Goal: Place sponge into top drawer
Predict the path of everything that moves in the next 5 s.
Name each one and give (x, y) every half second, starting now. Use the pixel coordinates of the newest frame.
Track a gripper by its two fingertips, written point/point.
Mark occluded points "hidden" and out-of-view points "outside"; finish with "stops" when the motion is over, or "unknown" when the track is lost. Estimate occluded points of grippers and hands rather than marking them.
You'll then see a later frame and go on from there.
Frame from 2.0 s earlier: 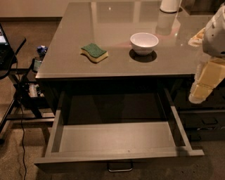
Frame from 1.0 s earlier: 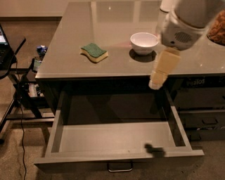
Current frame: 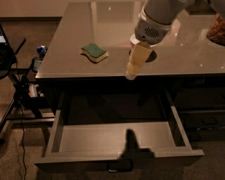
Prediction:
robot gripper: (130, 77)/(137, 31) (117, 69)/(127, 29) (109, 67)/(120, 30) (102, 65)/(113, 31) (94, 62)/(105, 32) (90, 60)/(102, 33) (89, 59)/(102, 35) (89, 60)/(102, 36) (89, 60)/(102, 38) (89, 61)/(103, 40) (90, 62)/(102, 42)

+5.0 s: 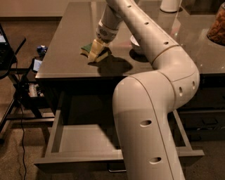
green and yellow sponge: (94, 53) (94, 49) (93, 49) (94, 49) (94, 49) (94, 50) (95, 51) (97, 51) (102, 54) (105, 59) (108, 63)
robot gripper: (90, 62)/(102, 42) (94, 58)/(100, 46) (95, 57)/(100, 47) (96, 56)/(100, 47) (96, 56)/(99, 47) (95, 57)/(99, 48) (95, 59)/(99, 49) (97, 59)/(102, 48) (102, 64)/(107, 52) (105, 69)/(110, 57) (108, 73)/(112, 60)

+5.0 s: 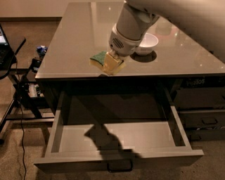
green and yellow sponge: (108, 63) (113, 76) (118, 95) (119, 99) (118, 108) (117, 116) (115, 122) (114, 124) (111, 126) (110, 128) (108, 128)
robot gripper: (108, 73)/(112, 60) (113, 87)/(118, 73) (118, 107)/(123, 92) (118, 111)/(123, 95) (118, 120)/(123, 105) (116, 127)/(121, 113) (113, 133)/(119, 119) (111, 135)/(117, 121) (109, 136)/(115, 124) (107, 138)/(113, 126) (105, 138)/(112, 126)

